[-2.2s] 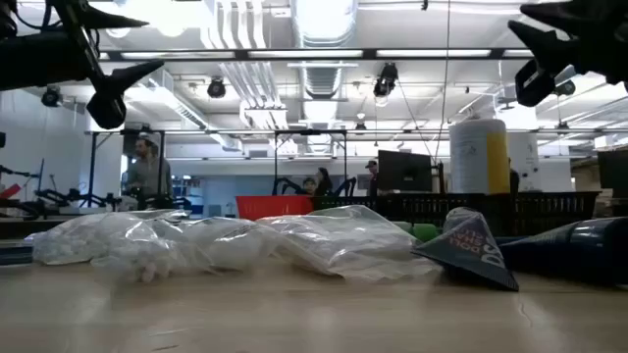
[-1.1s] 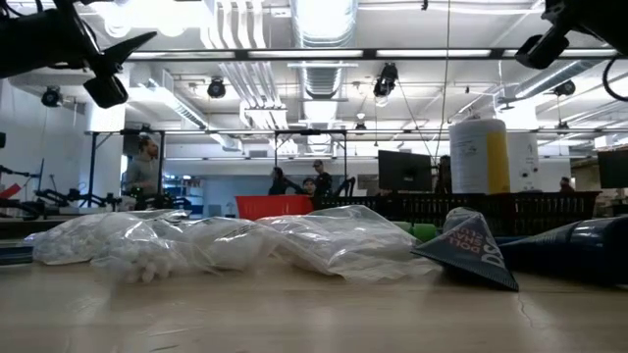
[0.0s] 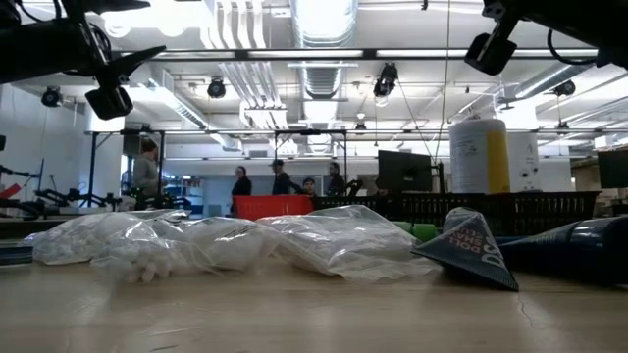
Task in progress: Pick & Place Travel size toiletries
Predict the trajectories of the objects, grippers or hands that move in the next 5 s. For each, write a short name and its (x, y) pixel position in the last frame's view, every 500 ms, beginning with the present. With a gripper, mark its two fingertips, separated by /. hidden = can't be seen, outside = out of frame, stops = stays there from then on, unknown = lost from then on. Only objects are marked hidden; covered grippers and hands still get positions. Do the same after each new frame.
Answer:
clear bag of cotton swabs: (103, 237) (103, 237) (103, 237) (103, 237) (103, 237) (103, 237) (101, 237) (85, 235) (41, 234) (31, 234) (31, 234)
robot's left gripper: (171, 60)/(160, 18) (172, 65)/(162, 24) (180, 84)/(179, 44) (188, 84)/(194, 42) (147, 132)/(151, 93) (167, 194)/(191, 172) (171, 219)/(205, 211) (163, 252)/(195, 252) (161, 241)/(177, 241) (149, 247)/(169, 251) (148, 248)/(157, 251)
robot's right gripper: outside outside outside outside/(443, 2) outside/(450, 34) (458, 17)/(457, 69) (457, 36)/(460, 94) (456, 38)/(459, 99) (457, 45)/(460, 98) (456, 42)/(460, 101) (455, 41)/(460, 104)

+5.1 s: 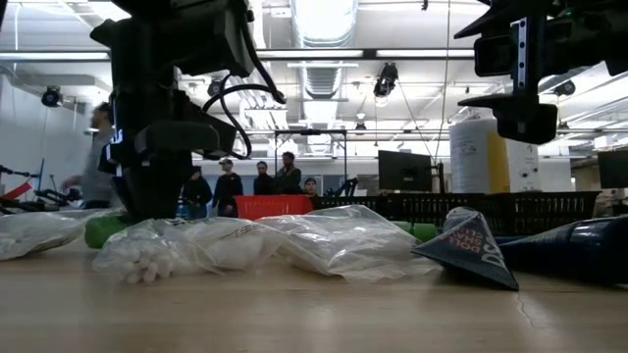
small green bottle: (144, 231) (211, 162) (264, 173) (279, 194) hidden hidden hidden hidden hidden hidden hidden
robot's left gripper: (149, 246)/(158, 248) (222, 170)/(236, 164) (268, 174)/(281, 167) (274, 197)/(293, 191) (274, 158)/(292, 145) (196, 159)/(195, 150) (279, 154)/(271, 148) (334, 193)/(327, 192) (327, 241)/(317, 247) (332, 241)/(325, 245) (298, 184)/(299, 182)
robot's right gripper: (455, 42)/(460, 103) (455, 44)/(459, 101) (452, 43)/(457, 105) (450, 47)/(455, 104) (450, 46)/(456, 107) (453, 53)/(461, 114) (455, 53)/(465, 117) (459, 49)/(469, 119) (461, 55)/(471, 121) stops

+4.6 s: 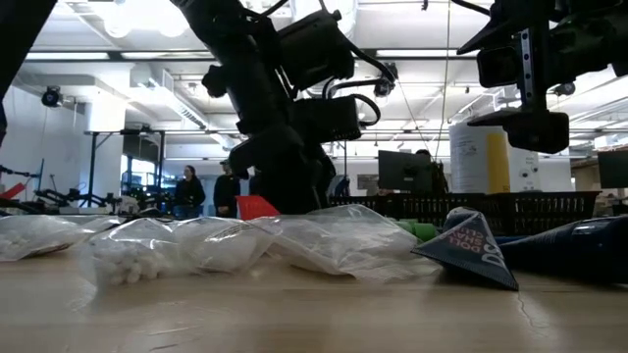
small green bottle: hidden (292, 136) (283, 165) hidden hidden hidden hidden hidden hidden hidden hidden
small green bottle: (389, 234) (389, 234) (389, 234) (389, 234) (389, 234) (389, 234) (389, 234) (386, 234) (378, 232) (372, 233) (367, 233)
clear bag of white floss picks: (341, 243) (341, 243) (341, 243) (341, 243) (341, 243) (341, 243) (341, 245) (334, 233) (333, 238) stops
robot's left gripper: (329, 241)/(323, 245) (286, 165)/(291, 161) (274, 171)/(292, 163) (266, 191)/(290, 183) (299, 158)/(316, 141) (347, 166)/(354, 161) (369, 229)/(376, 235) (355, 237)/(363, 245) (347, 224)/(358, 217) (351, 214)/(362, 209) (346, 226)/(356, 230)
robot's right gripper: (458, 58)/(469, 123) (457, 55)/(468, 122) (446, 66)/(459, 125) (445, 63)/(460, 128) (446, 64)/(460, 127) (448, 68)/(460, 126) (456, 70)/(470, 136) (458, 75)/(470, 134) (458, 74)/(470, 137) (461, 79)/(474, 143) (461, 79)/(474, 143)

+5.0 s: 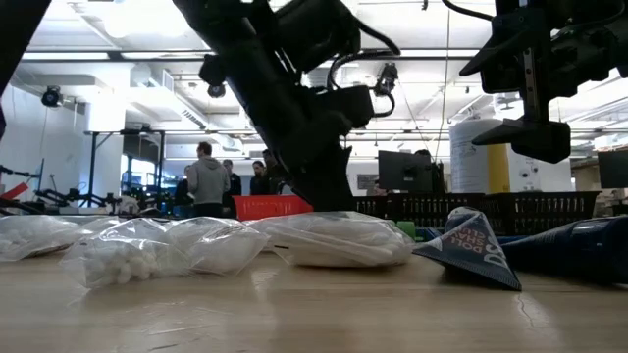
small green bottle: (367, 233) (361, 232) (360, 227) (304, 124) (285, 159) (265, 194) hidden hidden hidden hidden hidden
robot's left gripper: (346, 226)/(356, 230) (332, 245)/(336, 252) (339, 232)/(349, 231) (290, 134)/(308, 126) (257, 179)/(274, 175) (260, 202)/(280, 197) (271, 169)/(297, 157) (286, 125)/(313, 99) (251, 136)/(277, 113) (206, 154)/(219, 144) (156, 170)/(153, 171)
robot's right gripper: (461, 79)/(474, 143) (461, 79)/(474, 143) (460, 77)/(473, 142) (449, 71)/(459, 133) (431, 85)/(447, 139) (431, 87)/(447, 141) (436, 89)/(452, 144) (447, 87)/(460, 146) (490, 124)/(523, 184) (476, 179)/(530, 214) (446, 183)/(505, 214)

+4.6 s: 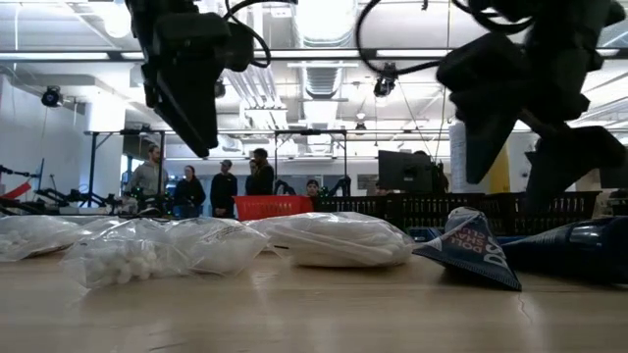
blue razor: (525, 245) (525, 245) (525, 245) (525, 245) (525, 245) (527, 245) (533, 234) (528, 196) (526, 184) (524, 173) (520, 198)
robot's left gripper: (204, 155)/(214, 147) (136, 181)/(119, 187) (119, 200)/(87, 206) (142, 192)/(118, 194) (153, 189)/(133, 193) (147, 193)/(128, 198) (150, 194)/(132, 200) (155, 196)/(139, 202) (157, 197)/(143, 201) (160, 197)/(149, 201) (166, 197)/(159, 201)
robot's right gripper: (473, 186)/(528, 219) (442, 173)/(499, 206) (443, 170)/(495, 204) (480, 196)/(533, 215) (493, 234)/(537, 243) (503, 260)/(538, 258) (543, 265)/(552, 264) (487, 182)/(492, 183) (488, 127)/(492, 128) (510, 176)/(514, 177) (512, 204)/(522, 205)

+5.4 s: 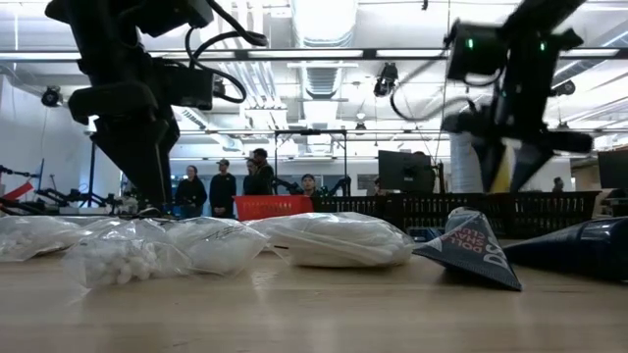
blue razor: (444, 238) (444, 238) (444, 238) (444, 238) (432, 213) (474, 176) (525, 179) hidden hidden hidden hidden
robot's left gripper: (168, 198)/(162, 201) (169, 200)/(163, 204) (149, 201)/(134, 206) (129, 193)/(113, 195) (133, 190)/(119, 193) (135, 189)/(127, 189) (138, 188)/(134, 187) stops
robot's right gripper: (486, 192)/(510, 196) (436, 171)/(466, 180) (415, 213)/(450, 218) (411, 240)/(439, 244) (421, 236)/(424, 236) (461, 157)/(465, 158) (515, 185)/(519, 186) (523, 207)/(530, 207) (515, 211)/(536, 212) (437, 154)/(465, 168) (362, 156)/(384, 173)

